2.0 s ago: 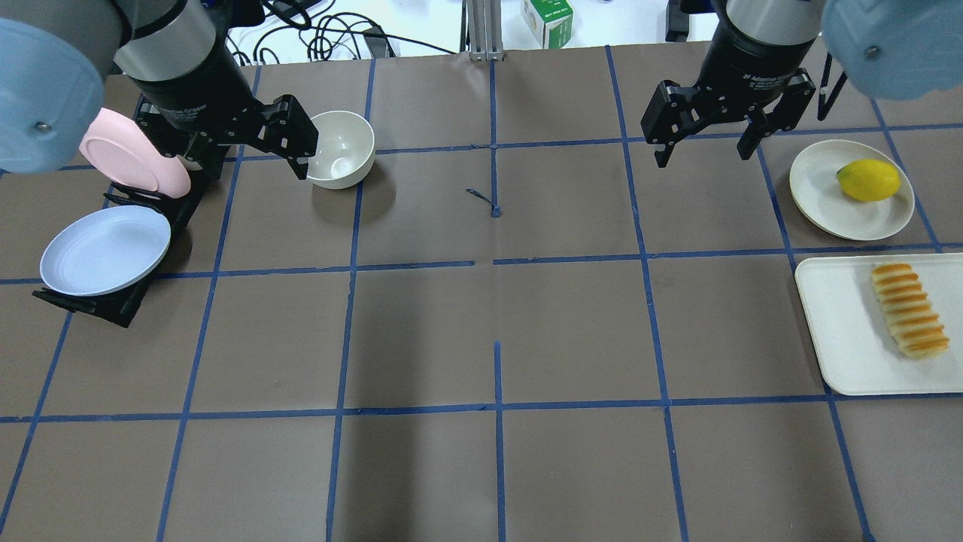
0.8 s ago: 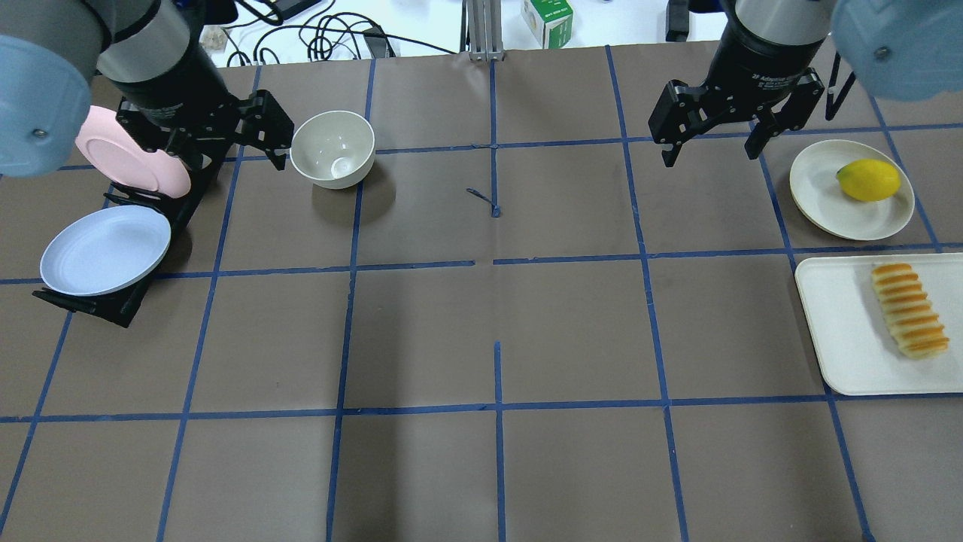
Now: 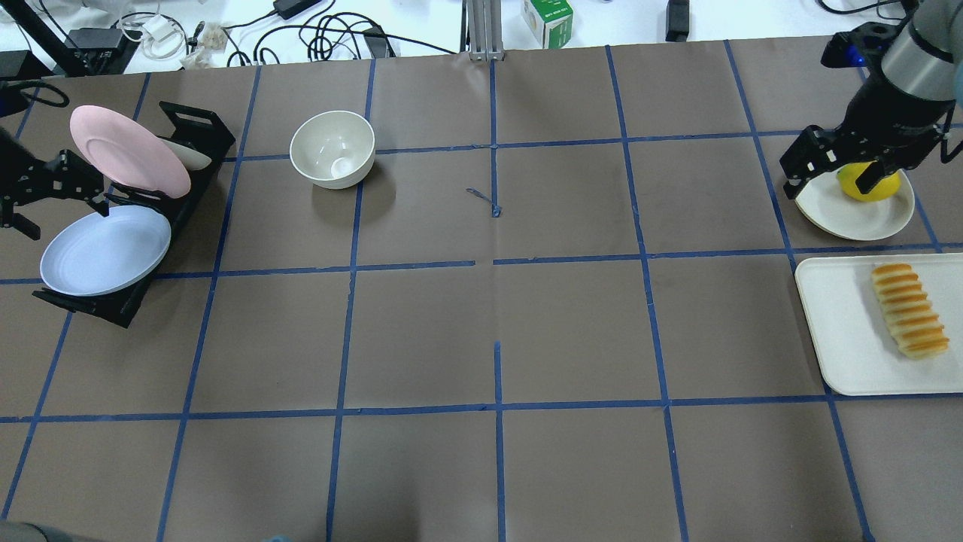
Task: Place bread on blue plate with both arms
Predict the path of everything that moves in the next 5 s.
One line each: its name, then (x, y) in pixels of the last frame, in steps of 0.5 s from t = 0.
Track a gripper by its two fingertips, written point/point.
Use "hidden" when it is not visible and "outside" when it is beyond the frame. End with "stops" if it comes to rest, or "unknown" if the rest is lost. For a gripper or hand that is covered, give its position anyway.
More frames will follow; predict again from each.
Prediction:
blue plate: (105, 250) (105, 250) (107, 250) (117, 247) (113, 248) (129, 247) (175, 244) (222, 240) (301, 244) (393, 250) (483, 256)
ridged bread loaf: (909, 310) (909, 310) (909, 310) (909, 310) (909, 310) (912, 304) (920, 290) (928, 275) (919, 260) (903, 244) (887, 229)
robot's left gripper: (41, 234)/(104, 213) (13, 257)/(68, 234) (34, 262)/(72, 245) (56, 260)/(63, 257) (57, 261)/(57, 261) (45, 266)/(45, 266) (39, 279)/(39, 279) (133, 262)/(133, 262) (270, 243)/(270, 243) (391, 255)/(391, 255) (426, 273)/(426, 273)
robot's right gripper: (789, 195)/(857, 190) (837, 233)/(898, 222) (870, 266)/(930, 251) (881, 293)/(937, 282) (887, 309)/(942, 300) (880, 317)/(935, 309) (889, 316)/(922, 311) (914, 289)/(930, 287) (918, 248)/(927, 246) (896, 233)/(905, 231) (876, 229)/(885, 227)

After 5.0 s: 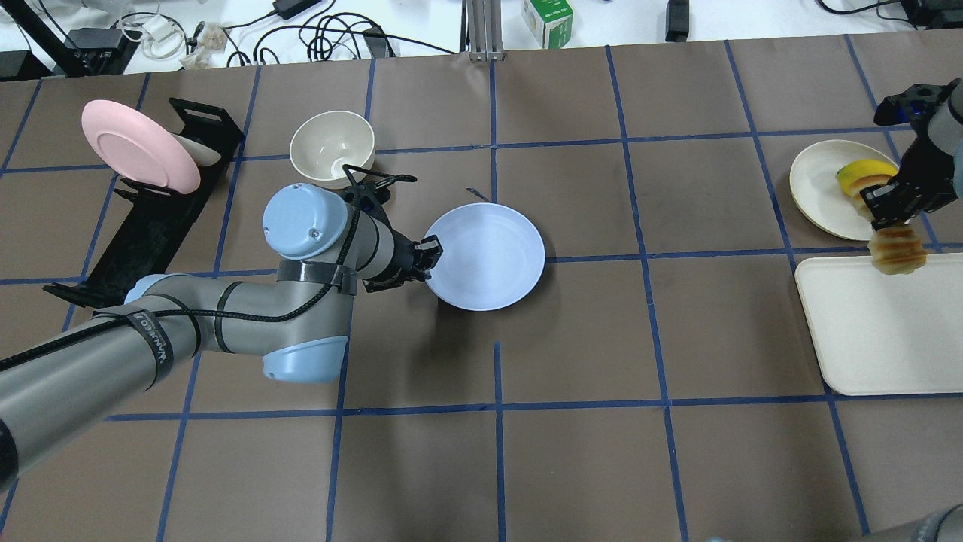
ridged bread loaf: (888, 229) (851, 225) (829, 224) (728, 225) (595, 232) (509, 252) (483, 263) (484, 267) (501, 257) stops
robot's left gripper: (426, 273)/(426, 273) (423, 265)/(435, 258) (332, 223)/(390, 209) (240, 190)/(317, 180) (234, 187)/(313, 178) (232, 186)/(310, 177) (229, 181)/(307, 171) (228, 178)/(306, 168) (228, 178)/(306, 168) (228, 169)/(305, 163) (228, 168)/(305, 162)
robot's right gripper: (877, 229)/(886, 227) (836, 224)/(845, 222) (815, 225)/(823, 224) (717, 219)/(726, 219) (590, 224)/(598, 224) (503, 241)/(511, 242) (477, 253)/(484, 254) (479, 257)/(488, 258) (467, 240)/(515, 243) (533, 187)/(589, 189) (614, 163)/(677, 160)

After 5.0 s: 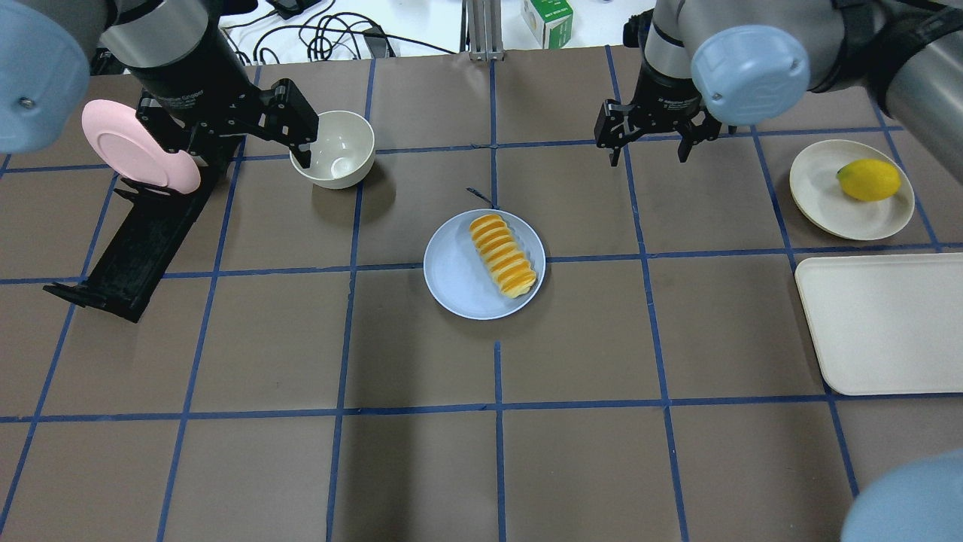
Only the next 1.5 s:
robot's right gripper: (613, 163)/(675, 160) (641, 155)/(711, 152) (647, 150)/(720, 146) (651, 139)/(725, 133)

